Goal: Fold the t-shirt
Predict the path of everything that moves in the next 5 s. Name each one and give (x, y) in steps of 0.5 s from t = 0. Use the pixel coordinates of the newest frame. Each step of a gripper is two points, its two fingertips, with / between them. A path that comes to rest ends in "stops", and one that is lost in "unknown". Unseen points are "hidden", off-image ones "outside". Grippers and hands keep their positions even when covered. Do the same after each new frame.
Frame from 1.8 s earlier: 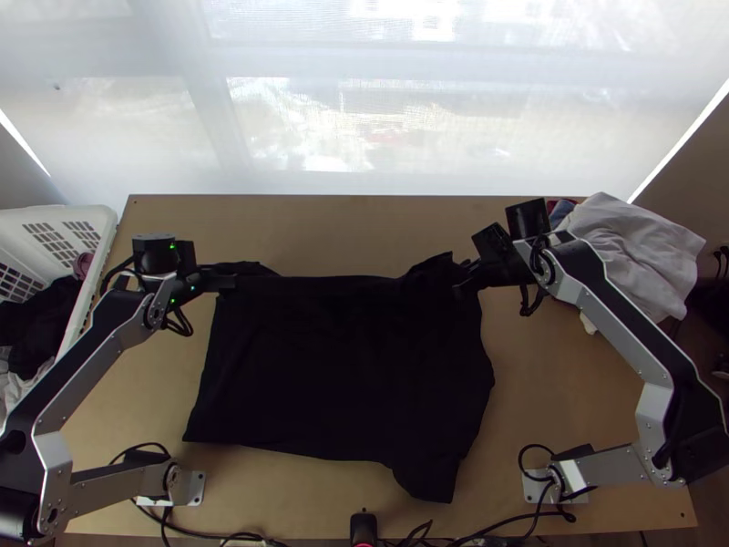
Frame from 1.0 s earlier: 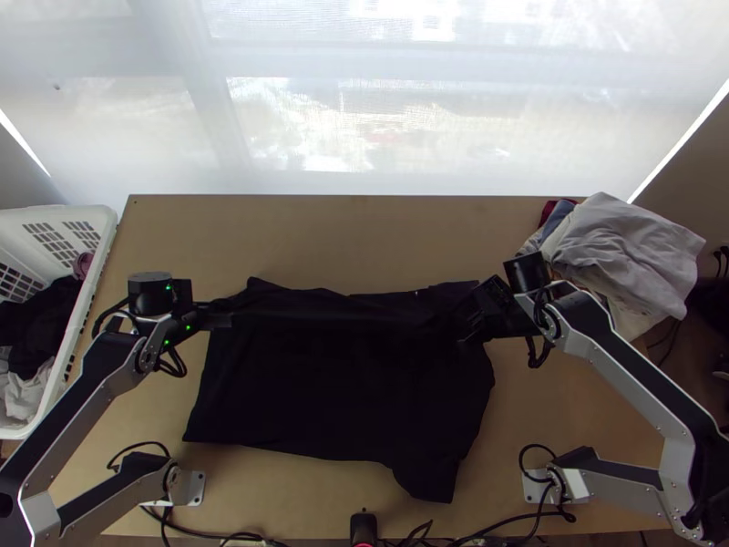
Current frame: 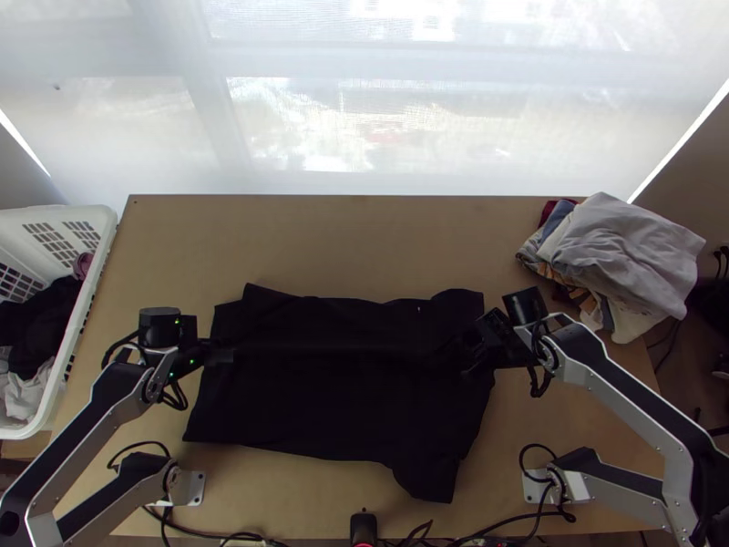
robot's left gripper: (217, 343)/(217, 343) (196, 360)/(220, 360) (186, 373)/(208, 376) (179, 395)/(200, 404) (183, 408)/(202, 419) (191, 415)/(201, 422) (201, 417)/(201, 417) (200, 394)/(200, 394) (194, 390)/(194, 390) stops
robot's right gripper: (463, 357)/(463, 357) (445, 366)/(473, 342) (446, 365)/(473, 338) (448, 367)/(476, 339) (451, 363)/(479, 334) (450, 366)/(477, 333) (448, 414)/(466, 370) (468, 480)/(468, 429) (462, 500)/(453, 448) (455, 513)/(442, 462) (430, 479)/(428, 467)

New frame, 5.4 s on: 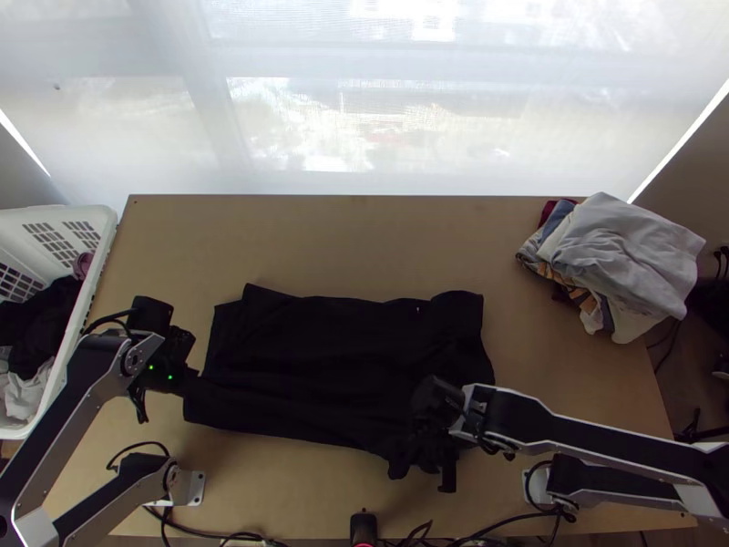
black t-shirt: (351, 373) (349, 361) (345, 349) (349, 340) (351, 327) stops
robot's left gripper: (194, 386)/(194, 386) (192, 381)/(192, 381) (193, 352)/(193, 352) (201, 309)/(201, 309) (211, 283)/(211, 283) (221, 274)/(221, 274) (232, 277)/(234, 277) (214, 266)/(241, 276) (210, 291)/(238, 301) (208, 309)/(236, 318) (219, 317)/(244, 325)
robot's right gripper: (419, 449)/(419, 449) (433, 392)/(433, 392) (449, 346)/(449, 346) (458, 307)/(458, 307) (461, 283)/(461, 283) (457, 278)/(457, 278) (450, 291)/(469, 273) (430, 280)/(457, 252) (399, 308)/(424, 274) (398, 331)/(421, 297) (399, 337)/(421, 303)

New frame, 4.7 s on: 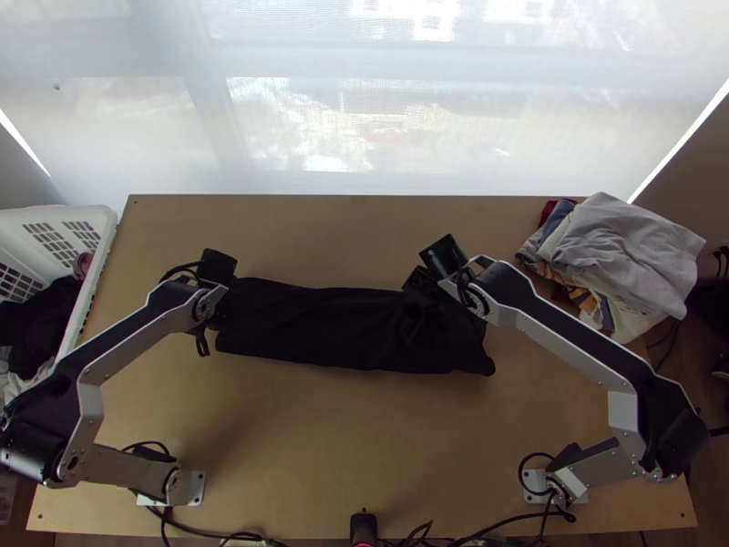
black t-shirt: (352, 326) (352, 326) (353, 324) (353, 323) (354, 321) (351, 324) (352, 327) (358, 327) (363, 326) stops
robot's left gripper: (211, 314)/(237, 323) (227, 320)/(244, 324) (239, 314)/(241, 314) (249, 289)/(251, 290) (262, 274)/(264, 275) (220, 299)/(244, 306) (220, 318)/(248, 325) (258, 330)/(263, 332) (265, 305)/(267, 305) (282, 270)/(283, 271) (272, 288)/(273, 288)
robot's right gripper: (398, 334)/(421, 300) (399, 339)/(421, 306) (403, 353)/(425, 322) (405, 360)/(425, 329) stops

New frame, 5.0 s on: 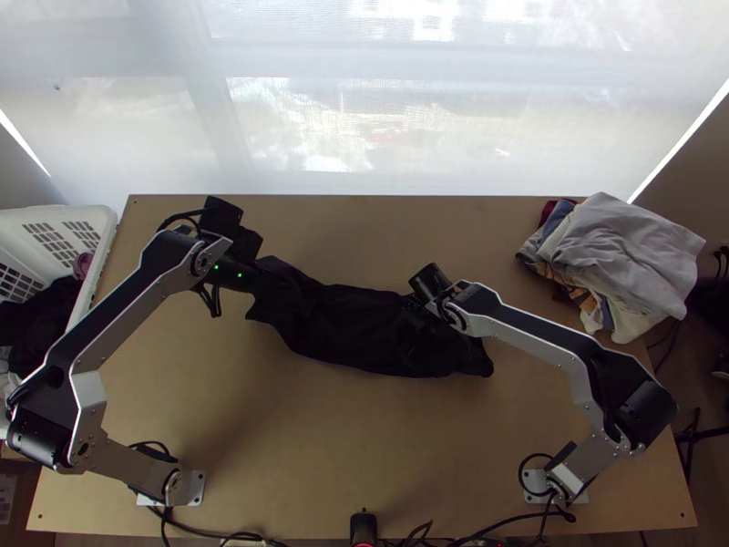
black t-shirt: (364, 324) (371, 321) (386, 320) (401, 323) (413, 327) (419, 331) stops
robot's left gripper: (272, 288)/(273, 288) (287, 273)/(288, 274) (320, 272)/(322, 272) (388, 283)/(389, 284) (430, 308)/(431, 310) (451, 323)/(452, 325) (460, 337)/(462, 339) (423, 286)/(450, 317) (345, 282)/(372, 311) (328, 293)/(356, 321) (333, 296)/(360, 325)
robot's right gripper: (405, 360)/(426, 330) (406, 353)/(429, 322) (430, 328)/(457, 297) (473, 308)/(507, 283) (488, 310)/(525, 287) (490, 316)/(527, 292) (489, 320)/(525, 297) (477, 318)/(511, 294) (404, 296)/(431, 263) (404, 325)/(427, 293) (453, 328)/(480, 300)

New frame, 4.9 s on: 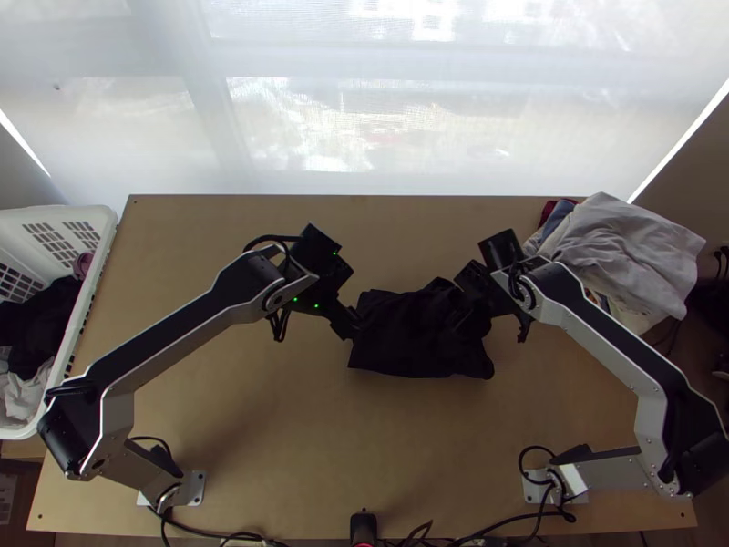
robot's left gripper: (333, 295)/(360, 324) (335, 297)/(362, 324) (354, 271)/(384, 293) (373, 294)/(401, 317) (364, 304)/(391, 326) (356, 312)/(382, 334) (358, 287)/(386, 309) (360, 292)/(388, 316) (364, 313)/(390, 339) (357, 324)/(382, 350) (353, 317)/(378, 344)
robot's right gripper: (445, 326)/(471, 297) (471, 334)/(500, 307) (467, 312)/(499, 285) (432, 306)/(462, 277) (425, 356)/(451, 327) (438, 381)/(463, 354) (439, 357)/(467, 329) (433, 333)/(461, 304) (424, 345)/(450, 316) (433, 367)/(457, 337) (430, 352)/(454, 317)

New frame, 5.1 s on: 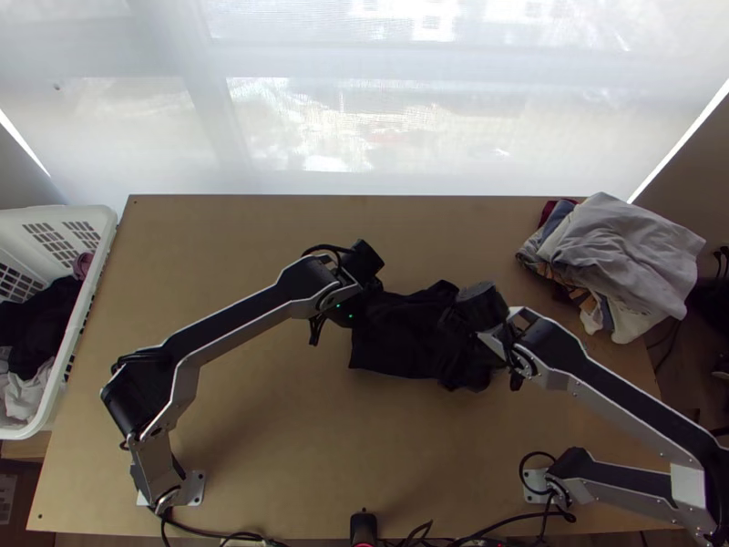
black t-shirt: (428, 336) (428, 336) (429, 333) (436, 322) (471, 284) (573, 219) (667, 192) (660, 209) (654, 227) (645, 228) (644, 229)
robot's left gripper: (352, 316)/(377, 343) (350, 314)/(376, 340) (350, 313)/(376, 340) (348, 314)/(374, 341) (337, 309)/(365, 335) (316, 302)/(346, 326) (301, 303)/(331, 326) (290, 304)/(321, 326) (280, 307)/(312, 328) (275, 311)/(307, 330) (274, 314)/(306, 334)
robot's right gripper: (428, 362)/(450, 324) (409, 381)/(422, 340) (405, 374)/(417, 336) (414, 339)/(417, 332) (441, 290)/(446, 284) (548, 208)/(558, 204) (721, 181)/outside (718, 207)/outside (637, 226)/(646, 224) (604, 240)/(636, 232) (638, 197)/(695, 194)

